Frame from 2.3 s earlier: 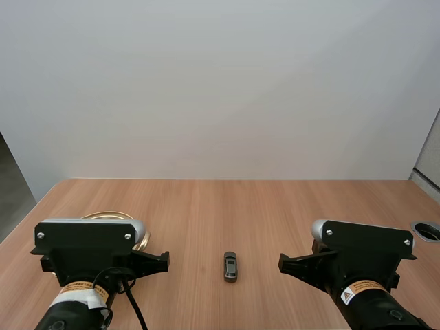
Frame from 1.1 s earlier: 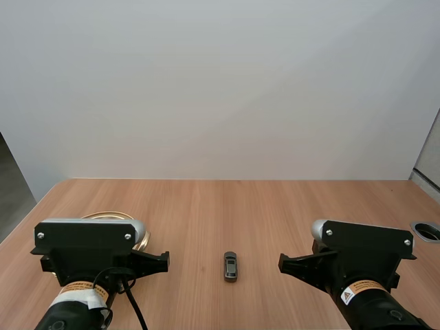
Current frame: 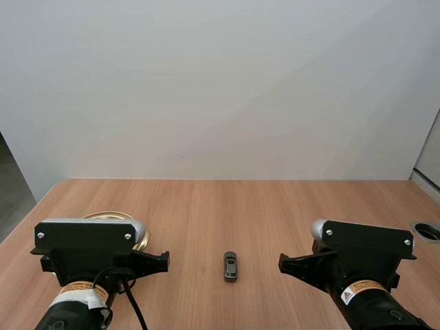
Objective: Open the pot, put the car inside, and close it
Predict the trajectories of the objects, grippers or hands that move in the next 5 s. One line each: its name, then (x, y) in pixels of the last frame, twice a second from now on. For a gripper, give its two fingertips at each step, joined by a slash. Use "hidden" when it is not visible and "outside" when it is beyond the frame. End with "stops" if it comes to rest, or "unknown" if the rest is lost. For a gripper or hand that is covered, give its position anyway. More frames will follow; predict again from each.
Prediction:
robot's left gripper: (130, 228)/(130, 228) (130, 228)/(130, 228) (128, 213)/(128, 213) (126, 205)/(126, 205) (78, 140)/(78, 140) (53, 127)/(53, 127) (6, 215)/(64, 224) (41, 208)/(92, 217) (56, 216)/(102, 226) (73, 224)/(113, 232) (81, 223)/(120, 232)
robot's right gripper: (318, 244)/(318, 244) (318, 244)/(318, 244) (317, 244)/(317, 244) (328, 225)/(328, 225) (329, 127)/(329, 127) (310, 85)/(310, 85) (261, 162)/(295, 150) (223, 199)/(257, 192) (226, 215)/(258, 206) stops

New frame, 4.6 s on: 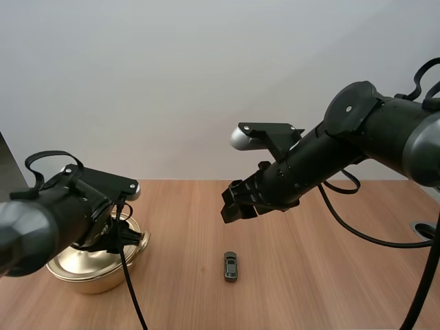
gold pot lid with black knob: (93, 245) (93, 245) (91, 245) (85, 245) (69, 209) (50, 163) (28, 124) (13, 124) (10, 128) (8, 127) (4, 124)
dark toy car: (230, 267) (230, 267) (230, 267) (230, 267) (230, 267) (230, 267) (230, 267) (230, 267) (230, 267) (225, 256) (217, 238)
robot's left gripper: (75, 228)/(115, 236) (83, 221)/(121, 230) (87, 222)/(124, 231) (81, 227)/(119, 235) (88, 232)/(105, 235) (70, 164)/(88, 167) outside/(31, 98) outside/(7, 102) outside/(6, 105) outside/(8, 104) outside/(8, 100)
robot's right gripper: (224, 214)/(256, 207) (223, 214)/(255, 207) (223, 218)/(255, 210) (223, 219)/(255, 211) (223, 219)/(255, 211) (223, 215)/(255, 207) (218, 234)/(247, 229) (216, 249)/(244, 248) (219, 264)/(246, 259) (219, 277)/(245, 272) (230, 283)/(243, 279)

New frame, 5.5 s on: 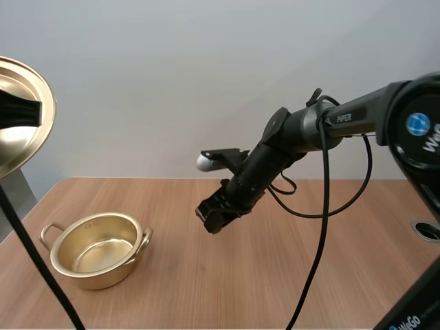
gold pot lid with black knob: (0, 122) hidden hidden hidden hidden hidden hidden (31, 189) (81, 227) (88, 232) (96, 236)
dark toy car: (208, 219) (163, 223) (118, 227) (97, 234) (100, 244) (101, 260) (100, 267) (99, 269) (99, 269) hidden hidden
robot's left gripper: outside outside outside outside outside outside outside (18, 169)/(48, 177) (68, 214)/(89, 218) (86, 210)/(105, 214) (90, 214)/(107, 218)
robot's right gripper: (220, 251)/(232, 246) (144, 223)/(156, 215) (112, 241)/(122, 228) (99, 241)/(108, 230) (104, 257)/(113, 246) (92, 258)/(111, 235) (98, 194)/(119, 170) (177, 118)/(207, 96) (252, 93)/(293, 73) (266, 84)/(309, 62) (266, 84)/(309, 62)

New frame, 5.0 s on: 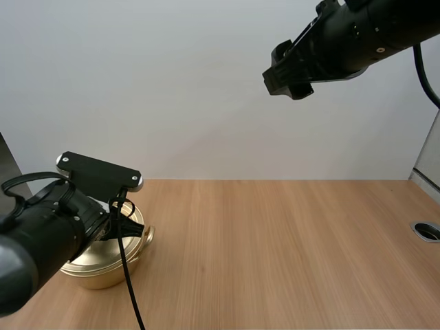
robot's left gripper: (90, 214)/(107, 218) (90, 222)/(106, 225) (94, 223)/(110, 227) (94, 223)/(110, 227) (87, 211)/(120, 227) (78, 191)/(113, 208) (74, 154)/(83, 158) (99, 152)/(99, 152) (130, 182)/(130, 182) (129, 214)/(129, 214) (129, 233)/(129, 233)
robot's right gripper: (266, 84)/(309, 62) (266, 85)/(309, 62) (266, 85)/(309, 62) (266, 85)/(309, 62) (261, 85)/(304, 62) (261, 85)/(304, 62) (262, 85)/(304, 63) (309, 133)/(309, 133) (311, 174)/(311, 174) (306, 209)/(306, 209) (313, 211)/(313, 211)

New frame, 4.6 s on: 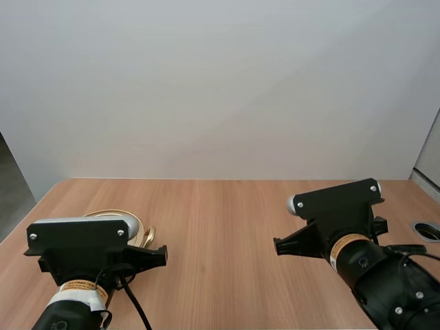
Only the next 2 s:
robot's left gripper: (128, 223)/(128, 223) (129, 233)/(129, 233) (133, 234)/(133, 234) (126, 235)/(126, 235) (127, 234)/(127, 234)
robot's right gripper: (309, 214)/(309, 214) (316, 208)/(316, 208) (341, 235)/(341, 235) (325, 239)/(325, 239) (323, 238)/(323, 238)

